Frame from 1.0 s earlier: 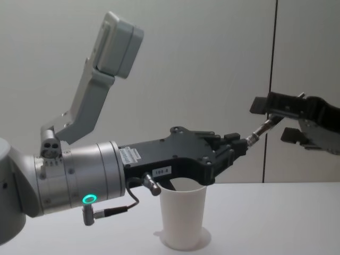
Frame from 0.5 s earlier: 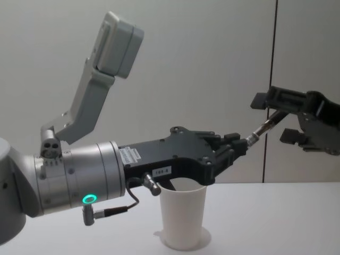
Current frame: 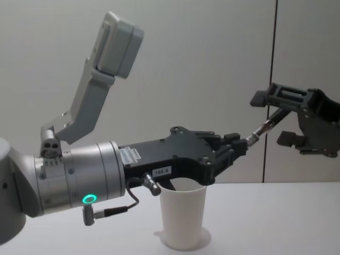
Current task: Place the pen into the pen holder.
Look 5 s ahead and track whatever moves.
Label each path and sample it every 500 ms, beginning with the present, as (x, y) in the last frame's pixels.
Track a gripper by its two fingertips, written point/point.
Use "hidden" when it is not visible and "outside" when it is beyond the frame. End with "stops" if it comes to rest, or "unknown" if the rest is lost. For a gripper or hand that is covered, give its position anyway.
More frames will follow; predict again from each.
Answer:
black and silver pen: (262, 130) (262, 130) (262, 130) (261, 130) (260, 127) (262, 122) (265, 117) (258, 111) (241, 108) (226, 115) (217, 127)
left gripper: (239, 138)/(246, 146) (239, 138)/(246, 146) (239, 138)/(246, 146) (239, 138)/(246, 146) (240, 136)/(247, 145) (233, 133)/(256, 152) (227, 130)/(264, 159) stops
right gripper: (252, 99)/(278, 139) (251, 90)/(275, 132) (253, 89)/(274, 127) (263, 96)/(273, 115) (270, 98)/(274, 108) (271, 93)/(275, 103) (273, 89)/(276, 97) (263, 82)/(267, 88) (244, 80)/(249, 83) (228, 88)/(232, 90) (219, 101)/(223, 102)

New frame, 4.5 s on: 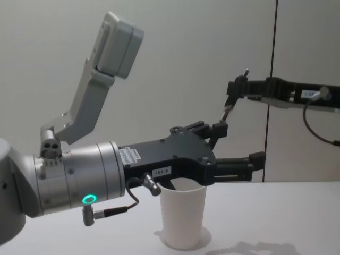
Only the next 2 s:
black and silver pen: (226, 115) (217, 127) (209, 139) (200, 159) (192, 189)
right gripper: (228, 88)/(232, 90) (219, 101)/(223, 102) (209, 113)/(213, 114) (202, 124)/(207, 124) (197, 134)/(207, 131)

